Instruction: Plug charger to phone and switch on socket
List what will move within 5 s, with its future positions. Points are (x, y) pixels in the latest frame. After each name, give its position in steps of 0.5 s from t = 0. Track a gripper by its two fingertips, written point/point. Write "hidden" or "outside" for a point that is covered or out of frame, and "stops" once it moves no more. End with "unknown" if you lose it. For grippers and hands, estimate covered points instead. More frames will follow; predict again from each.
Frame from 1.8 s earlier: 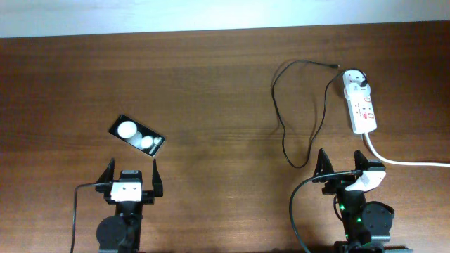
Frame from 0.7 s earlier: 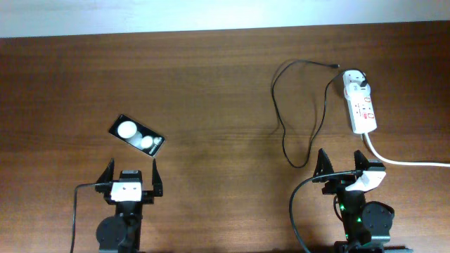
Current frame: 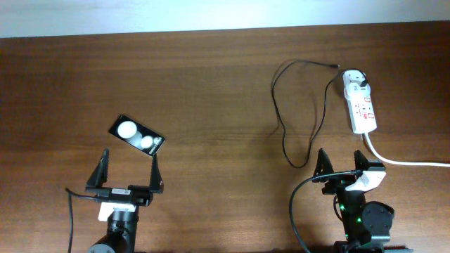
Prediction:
black Galaxy phone: (137, 135) (137, 135) (137, 135) (137, 135) (137, 135) (137, 135) (137, 135) (137, 135) (137, 135) (137, 135) (130, 146)
robot's left gripper: (108, 149)/(153, 153) (92, 126)/(142, 132) (116, 104)/(159, 114) (110, 106)/(147, 94) (114, 107)/(147, 91) (100, 111)/(129, 87) (109, 129)/(133, 105) (110, 131)/(131, 104) (119, 133)/(141, 110) (124, 148)/(144, 125) (128, 145)/(140, 131)

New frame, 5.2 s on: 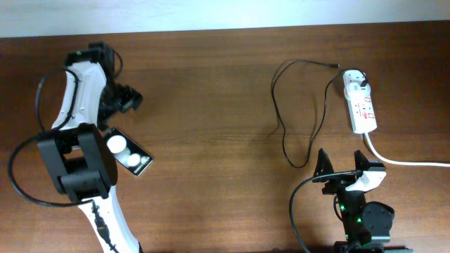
black Galaxy phone: (126, 152) (126, 152) (126, 152) (126, 152) (126, 152) (126, 151) (147, 148) (173, 143) (173, 143) (173, 143) (168, 131)
robot's left gripper: (111, 132)/(136, 111) (59, 118)/(87, 84) (61, 188)/(75, 149) (95, 175)/(112, 144) (107, 167)/(127, 141) (116, 158)/(134, 139) (143, 142)/(160, 128) (160, 141)/(183, 131) (162, 146)/(186, 136) (162, 145)/(183, 137) (163, 133)/(186, 125)

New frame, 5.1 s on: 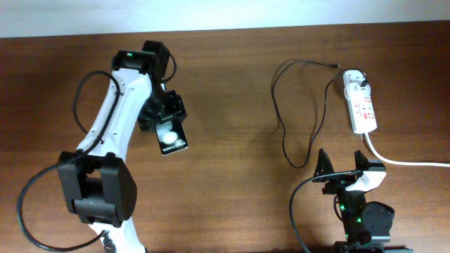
black Galaxy phone: (167, 129) (181, 115) (204, 117) (208, 124) (212, 121) (213, 115) (212, 111) (214, 112) (215, 112) (216, 115) (219, 116)
robot's left gripper: (158, 130)/(182, 122) (170, 116)/(193, 106) (195, 119)/(216, 107) (203, 134)/(223, 119) (204, 132)/(224, 117) (204, 114)/(224, 102) (204, 114)/(224, 102) (207, 116)/(226, 103) stops
robot's right gripper: (323, 150)/(356, 152) (320, 151)/(353, 151) (285, 177)/(302, 164) (284, 178)/(300, 165) (283, 180)/(298, 166) (290, 179)/(293, 167) (309, 149)/(330, 152) (246, 176)/(267, 175) (215, 147)/(238, 152) (210, 126)/(229, 133) (211, 123)/(219, 126)

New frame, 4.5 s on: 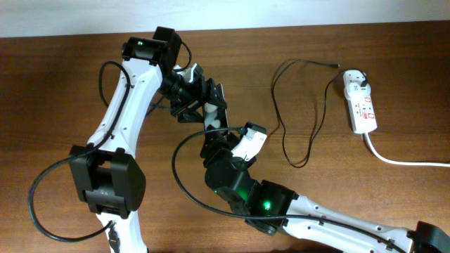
black Galaxy phone: (216, 115) (219, 116) (221, 117) (224, 118) (236, 132) (227, 134) (204, 127) (200, 129) (199, 126) (177, 120) (191, 131)
robot's left gripper: (207, 119)/(226, 106) (207, 119)/(226, 106) (206, 119)/(227, 104) (172, 118)/(195, 98) (114, 82)/(141, 83) (166, 129)/(171, 108) (195, 134)/(198, 116) (200, 129)/(200, 123) (197, 121)/(197, 120) (177, 117)/(177, 117) (197, 130)/(197, 130)
robot's right gripper: (210, 126)/(229, 133) (211, 123)/(219, 126) (214, 125)/(216, 126) (227, 132)/(227, 132) (240, 151)/(240, 151) (239, 137)/(239, 137) (212, 138)/(212, 138) (206, 140)/(207, 141) (199, 143)/(200, 153) (237, 177)/(248, 199) (255, 189)/(274, 219)

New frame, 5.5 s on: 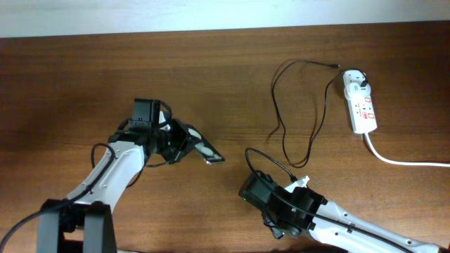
black Galaxy phone: (199, 143) (209, 141) (205, 132) stops
black charger cable: (308, 105) (308, 105) (308, 105) (308, 105) (308, 105) (309, 112) (308, 119) (304, 125) (307, 131) (314, 137) (319, 144)
robot's left gripper: (199, 141)/(199, 141) (212, 142)/(212, 141) (205, 127)/(205, 127) (206, 132)/(206, 131) (205, 131)/(205, 131) stops
robot's right gripper: (255, 189)/(274, 219) (255, 189)/(274, 219) (247, 171)/(263, 201) (277, 135)/(307, 154) (278, 75)/(300, 91) (281, 79)/(283, 80) (249, 126)/(251, 126) (259, 88)/(285, 102) (270, 78)/(285, 93) (275, 94)/(275, 94) (286, 113)/(286, 113)

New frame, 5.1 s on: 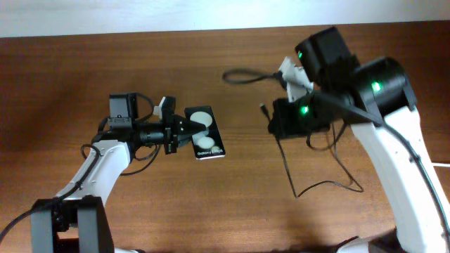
black Galaxy phone: (205, 132) (192, 107) (178, 106) (179, 109) (179, 109) (179, 110) (179, 110) (179, 110) (179, 110) (178, 115) (178, 121)
black charger cable: (321, 145) (292, 160) (282, 167) (279, 169) stops
robot's left gripper: (204, 129)/(204, 128) (189, 98)/(189, 97) (178, 104)/(178, 104) (179, 105)/(179, 105) (179, 106)/(179, 106) (179, 107)/(179, 107) (179, 107)/(179, 107) (179, 108)/(179, 107) (179, 107)/(179, 106) (178, 106)/(178, 106) (184, 105)/(184, 105)
robot's right gripper: (273, 126)/(274, 126) (221, 172)/(222, 172) (197, 166)/(198, 166) (193, 172)/(193, 172) (196, 167)/(196, 167) (194, 169)/(194, 169) (193, 169)/(194, 169) (196, 167)/(197, 167) (193, 169)/(193, 169) (191, 163)/(191, 163) (199, 142)/(206, 141)

